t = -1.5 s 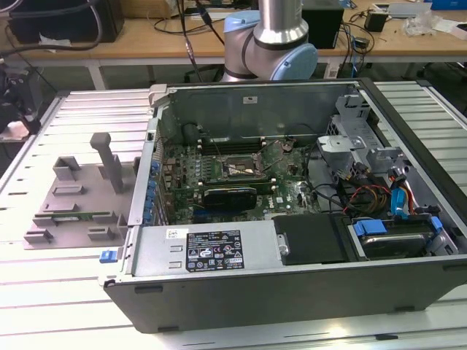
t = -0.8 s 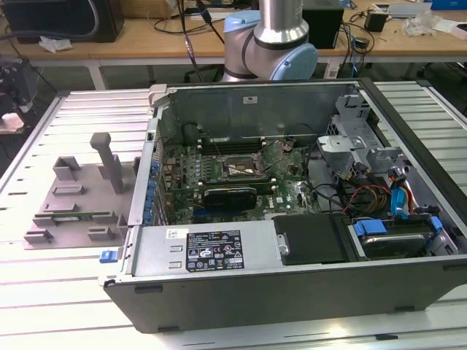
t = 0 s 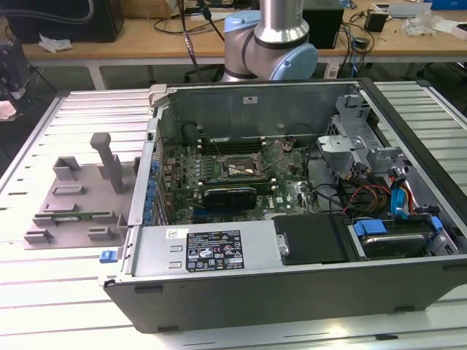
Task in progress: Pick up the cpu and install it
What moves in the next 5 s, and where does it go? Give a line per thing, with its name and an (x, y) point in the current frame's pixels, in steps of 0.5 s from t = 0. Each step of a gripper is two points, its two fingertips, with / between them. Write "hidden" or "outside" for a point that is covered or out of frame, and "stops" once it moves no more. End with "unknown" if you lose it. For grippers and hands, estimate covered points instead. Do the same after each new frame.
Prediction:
square silver CPU: (1, 111) (9, 110) (17, 110) (26, 109) (37, 109) (52, 108) (67, 108) (78, 108) (87, 107) (97, 107) (106, 107)
gripper: (21, 108)/outside (20, 108)/outside (27, 108)/outside (45, 107)/(14, 109) (61, 107)/(30, 108) (77, 107)/(46, 108) (90, 106)/(59, 108) (101, 106)/(71, 108) (107, 106)/(77, 107) (116, 106)/(86, 107) (125, 106)/(95, 107)

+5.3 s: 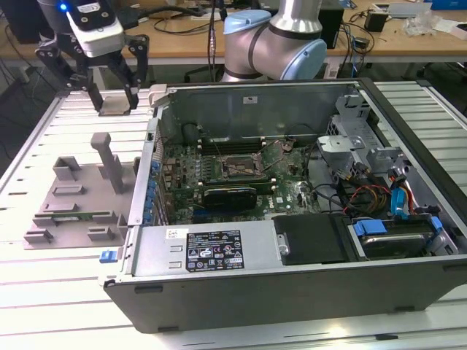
square silver CPU: (115, 106) (126, 105) (139, 105) (153, 104) (169, 104) (181, 102) (194, 102) (209, 102) (221, 102) (231, 103) (232, 106)
gripper: (132, 106)/(102, 107) (143, 106)/(113, 107) (156, 105)/(127, 107) (170, 105)/(140, 106) (185, 105)/(156, 106) (201, 105)/(172, 106) (211, 104)/(182, 106) (223, 104)/(194, 106) (237, 104)/(209, 105) (246, 106)/(217, 107) (245, 108)/(218, 109)

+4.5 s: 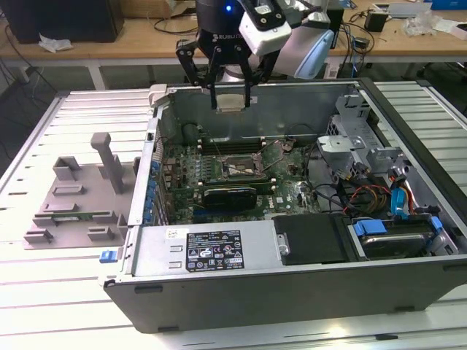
square silver CPU: (231, 103) (232, 106) (233, 110) (234, 114) (236, 117) (237, 121) (238, 126) (240, 131) (240, 136) (240, 139) (240, 141)
gripper: (246, 106)/(217, 107) (245, 108)/(218, 109) (246, 111)/(220, 112) (248, 116)/(222, 118) (250, 121)/(224, 122) (251, 125)/(226, 126) (251, 129)/(227, 130) (252, 133)/(228, 135) (252, 138)/(229, 139) (252, 143)/(229, 144) (252, 146)/(229, 147)

